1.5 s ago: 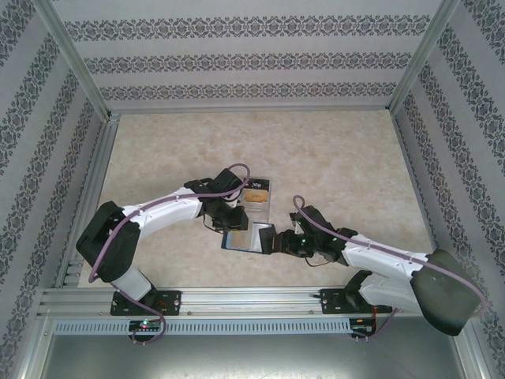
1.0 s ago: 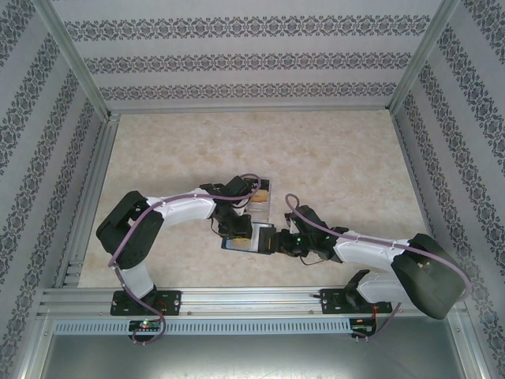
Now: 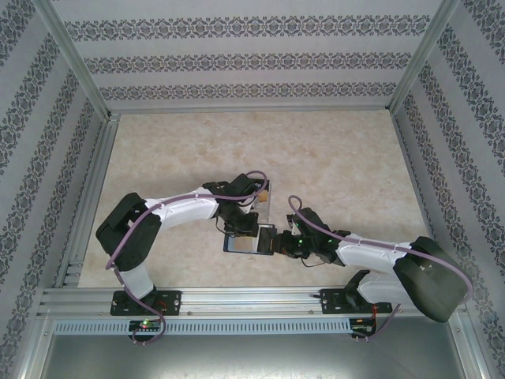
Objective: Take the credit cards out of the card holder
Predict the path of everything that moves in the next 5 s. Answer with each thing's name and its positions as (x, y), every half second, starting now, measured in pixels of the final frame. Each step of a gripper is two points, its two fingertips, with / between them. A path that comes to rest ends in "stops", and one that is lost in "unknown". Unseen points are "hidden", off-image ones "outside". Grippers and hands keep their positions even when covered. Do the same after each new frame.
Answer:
black credit card: (266, 240) (266, 240) (265, 239) (264, 239) (275, 237) (282, 226) (265, 186) (269, 177) (262, 181) (257, 185) (256, 184)
robot's left gripper: (253, 237)/(255, 237) (256, 242)/(257, 242) (256, 243)/(257, 243) (255, 243)/(257, 243) (255, 243)/(256, 243) (254, 229)/(259, 230) (200, 194)/(229, 188) (179, 200)/(207, 192) (176, 199)/(204, 190) stops
robot's right gripper: (271, 247)/(276, 248) (272, 247)/(276, 249) (270, 245)/(273, 246) (269, 243)/(269, 244) (280, 242)/(281, 242) (286, 231)/(286, 231) (272, 192)/(273, 192) (262, 172)/(262, 172) (264, 179)/(264, 179) (263, 184)/(264, 184) (262, 185)/(262, 185)

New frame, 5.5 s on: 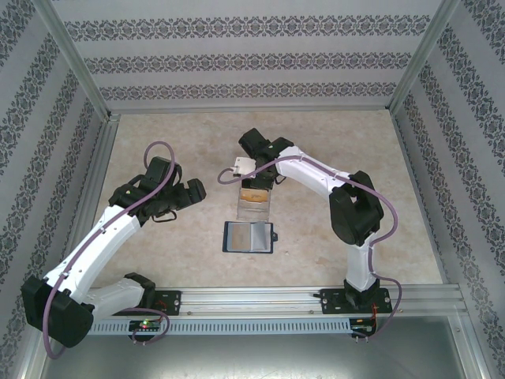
dark blue card holder: (249, 237) (249, 237) (249, 237) (248, 237) (243, 236) (234, 235) stops
gold credit card: (241, 237) (241, 237) (241, 237) (240, 237) (235, 235) (226, 234) (227, 234) stops
robot's left gripper: (172, 203)/(199, 193) (175, 207)/(202, 197) (196, 219)/(214, 211) (212, 229)/(226, 223) (222, 232)/(233, 227) (220, 232)/(230, 227) (220, 234)/(231, 230) (223, 235)/(236, 230) (223, 235)/(244, 227) (224, 234)/(245, 226) (221, 229)/(230, 225)
robot's right gripper: (261, 182)/(262, 178) (262, 179)/(264, 173) (259, 196)/(264, 193) (262, 234)/(268, 232) (261, 237)/(266, 236) (253, 238)/(258, 236) (253, 238)/(258, 236) (253, 238)/(258, 236) (251, 238)/(258, 236) (263, 233)/(272, 233) (248, 230)/(253, 230)

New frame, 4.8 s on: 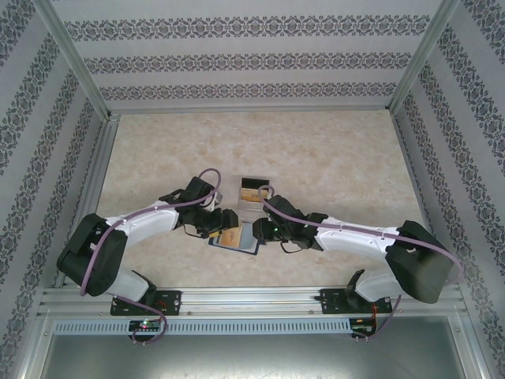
gold credit card: (231, 235) (230, 234) (231, 234) (233, 234) (239, 234) (238, 234) (247, 233) (260, 221) (260, 196) (252, 192) (252, 194)
robot's left gripper: (222, 232)/(237, 227) (221, 232)/(227, 230) (221, 234)/(226, 232) (223, 233)/(223, 233) (223, 233)/(223, 233) (223, 233)/(223, 233) (223, 233)/(223, 233) (223, 232)/(223, 232) (200, 224)/(225, 216) (186, 224)/(211, 213) (184, 225)/(209, 214)
robot's right gripper: (255, 230)/(261, 230) (241, 231)/(244, 232) (238, 233)/(241, 234) (243, 234)/(243, 234) (247, 234)/(250, 235) (243, 232)/(247, 233) (252, 232)/(252, 233) (269, 221)/(270, 221) (261, 191)/(261, 191) (253, 188)/(253, 187) (252, 189)/(252, 189)

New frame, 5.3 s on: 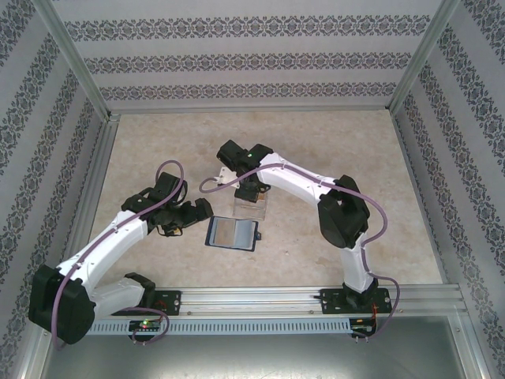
robot's left gripper: (183, 226)/(208, 214) (182, 227)/(207, 216) (182, 229)/(207, 218) (182, 230)/(207, 219) (189, 229)/(209, 220) (206, 228)/(218, 222) (214, 232)/(225, 226) (218, 235)/(228, 229) (221, 234)/(234, 227) stops
robot's right gripper: (249, 191)/(250, 191) (249, 190)/(249, 189) (249, 190)/(250, 187) (249, 191)/(250, 187) (251, 186)/(254, 184) (246, 219)/(248, 219) (248, 231)/(249, 231) (248, 234)/(249, 234) (247, 234)/(248, 234) (252, 233)/(255, 233) (253, 236)/(256, 236)

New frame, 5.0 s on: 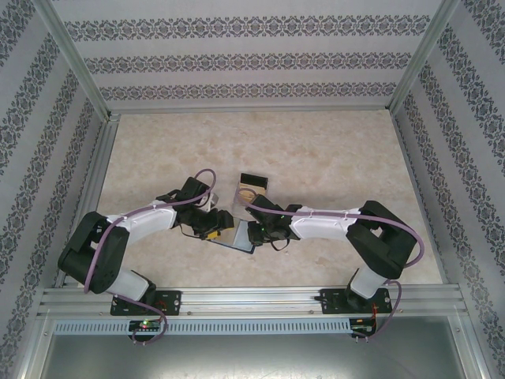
robot's left gripper: (220, 234)/(233, 228) (217, 229)/(230, 224) (217, 232)/(230, 227) (220, 232)/(238, 225) (221, 231)/(241, 223) (216, 228)/(234, 220) (216, 225)/(222, 222) (216, 227)/(221, 225) stops
robot's right gripper: (253, 236)/(256, 236) (252, 236)/(255, 236) (251, 236)/(254, 236) (251, 236)/(254, 236) (251, 236)/(256, 235) (258, 221)/(264, 222) (237, 226)/(241, 227) (237, 230)/(240, 231) (239, 231)/(242, 233) (238, 231)/(241, 232) (236, 229)/(239, 231)

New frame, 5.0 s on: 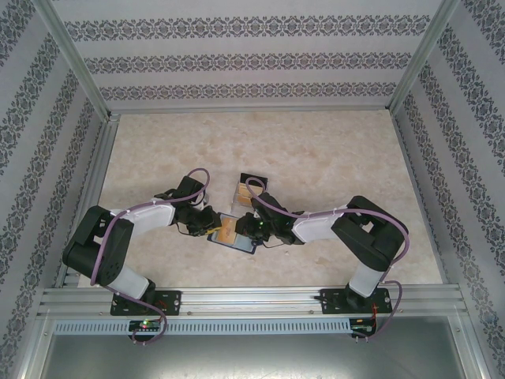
dark blue card holder: (234, 233) (234, 231) (236, 231) (236, 231) (236, 232) (236, 232) (232, 232) (226, 231) stops
gold credit card: (226, 231) (227, 230) (234, 231) (234, 231) (236, 231) (249, 234) (262, 218) (264, 195) (255, 191) (255, 196) (256, 196)
robot's left gripper: (217, 229)/(220, 227) (217, 229)/(220, 228) (218, 228)/(219, 228) (219, 228)/(219, 228) (219, 228)/(219, 228) (219, 228)/(219, 228) (219, 228)/(219, 228) (201, 226)/(224, 216) (193, 224)/(217, 213) stops
robot's right gripper: (236, 229)/(239, 231) (237, 229)/(237, 229) (244, 229)/(244, 229) (239, 228)/(243, 230) (240, 228)/(241, 228) (251, 231)/(252, 231) (274, 223)/(274, 223) (265, 188)/(265, 187) (253, 189)/(253, 188) (255, 192)/(255, 192) (257, 191)/(257, 191)

